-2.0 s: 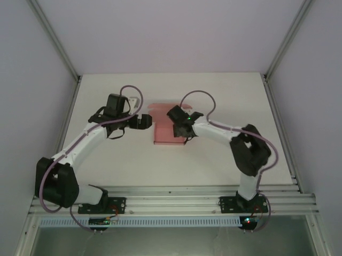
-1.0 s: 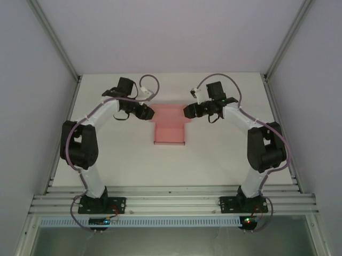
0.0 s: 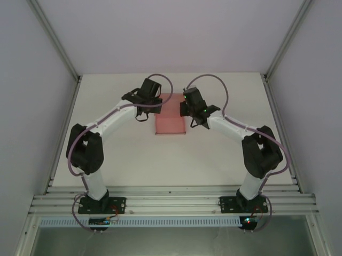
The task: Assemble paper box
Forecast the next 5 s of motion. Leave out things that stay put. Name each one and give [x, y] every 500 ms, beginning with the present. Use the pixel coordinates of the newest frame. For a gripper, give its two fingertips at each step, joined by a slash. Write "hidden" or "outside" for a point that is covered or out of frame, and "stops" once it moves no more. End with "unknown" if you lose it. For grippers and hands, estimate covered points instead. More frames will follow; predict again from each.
pink paper box: [171, 114] [172, 117] [172, 121] [173, 124] [171, 128] [170, 132] [169, 134] stops
robot's left gripper: [156, 103]/[156, 103] [158, 102]/[158, 102] [158, 109]/[158, 109] [158, 117]/[159, 117] [158, 128]/[164, 129] [143, 133]/[160, 134] [140, 122]/[157, 119] [150, 135]/[163, 127] [152, 141]/[161, 136] [156, 136]/[161, 134] [158, 136]/[159, 134]
robot's right gripper: [185, 103]/[185, 103] [184, 101]/[184, 101] [184, 109]/[184, 109] [185, 115]/[186, 115] [186, 123]/[186, 123] [185, 126]/[185, 126] [183, 128]/[184, 128] [182, 135]/[185, 135] [188, 142]/[197, 141] [193, 138]/[211, 137] [190, 128]/[202, 132]

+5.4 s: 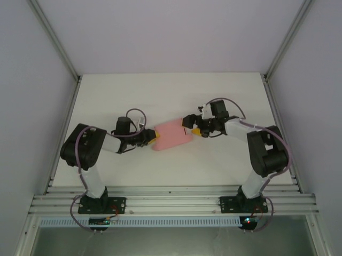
pink paper box: [172, 134] [172, 134] [172, 133] [176, 133] [182, 133] [186, 134] [187, 135] [187, 136] [181, 135] [176, 140] [173, 142]
robot's left gripper: [158, 136]/[159, 134] [158, 136]/[159, 134] [157, 136]/[159, 134] [149, 127]/[159, 123] [147, 113]/[163, 123] [174, 133]/[180, 153] [175, 129]/[181, 149] [176, 127]/[181, 142] [172, 129]/[175, 137] [168, 136]/[170, 144] [167, 135]/[169, 143]
robot's right gripper: [181, 124]/[191, 130] [173, 129]/[180, 134] [175, 124]/[179, 128] [180, 123]/[183, 127] [187, 123]/[191, 127] [190, 126]/[194, 133] [192, 127]/[195, 135] [190, 129]/[192, 137] [192, 123]/[199, 140] [210, 112]/[223, 121] [193, 124]/[205, 121]

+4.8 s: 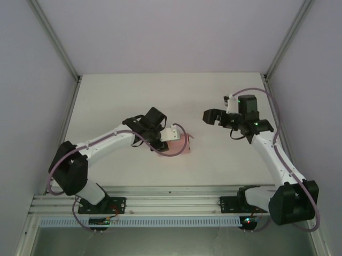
robot's left gripper: [167, 137]/[169, 145] [167, 134]/[168, 142] [167, 133]/[169, 141] [169, 132]/[170, 140] [170, 132]/[171, 140] [170, 131]/[171, 139] [169, 130]/[171, 139] [162, 124]/[169, 139] [150, 130]/[157, 136] [153, 133]/[158, 137] [154, 132]/[158, 135]
robot's right gripper: [204, 114]/[218, 116] [186, 132]/[196, 128] [183, 132]/[188, 129] [188, 130]/[189, 130] [188, 130]/[191, 130] [189, 130]/[190, 130] [188, 130]/[188, 130] [186, 130]/[187, 130] [187, 131]/[188, 131] stops

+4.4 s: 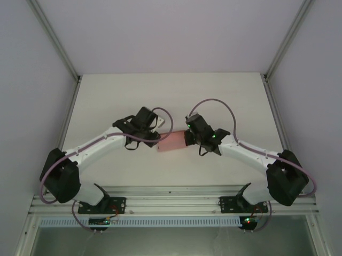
robot's left gripper: [153, 133]/[158, 136] [154, 132]/[159, 135] [158, 131]/[159, 131] [160, 131]/[160, 131] [159, 129]/[159, 129] [158, 129]/[158, 129] [157, 130]/[157, 130] [156, 133]/[157, 132] [159, 142]/[159, 142] [160, 142]/[160, 142] [162, 140]/[162, 140]
robot's right gripper: [188, 132]/[188, 132] [189, 133]/[189, 133] [189, 135]/[189, 135] [189, 136]/[189, 136] [188, 136]/[189, 136] [187, 135]/[188, 135] [188, 135]/[188, 135] [187, 135]/[187, 135] [189, 135]/[190, 135] [187, 138]/[197, 135] [187, 131]/[199, 129]

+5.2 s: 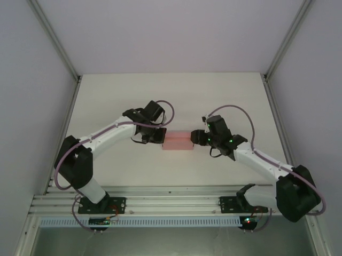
pink paper box: [178, 140] [177, 140] [176, 139] [176, 139] [178, 137] [180, 137] [180, 137] [180, 136] [180, 130] [179, 121] [179, 122]
robot's left gripper: [163, 140]/[163, 140] [155, 143]/[165, 146] [153, 134]/[163, 131] [161, 137]/[162, 137] [163, 129]/[166, 130] [141, 114]/[158, 114] [109, 123]/[127, 118] [109, 123]/[127, 118] [108, 123]/[126, 118] stops
robot's right gripper: [192, 134]/[200, 134] [190, 135]/[194, 136] [189, 134]/[192, 134] [189, 135]/[192, 135] [191, 132]/[195, 132] [189, 122]/[205, 119] [177, 138]/[182, 120] [179, 141]/[181, 129] [181, 130]/[181, 123] [179, 120]/[178, 114] [180, 130]/[179, 117]

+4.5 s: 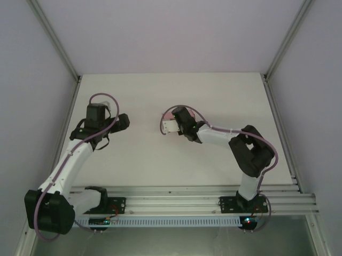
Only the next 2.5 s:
robot's left gripper: [106, 123]/[125, 118] [106, 123]/[124, 117] [103, 120]/[122, 115] [97, 130]/[117, 128] [100, 129]/[119, 128] [94, 124]/[113, 122]
robot's right gripper: [179, 120]/[178, 113] [180, 131]/[180, 117] [183, 131]/[190, 112] [227, 126]/[246, 125] [226, 126]/[244, 126] [225, 118]/[243, 119]

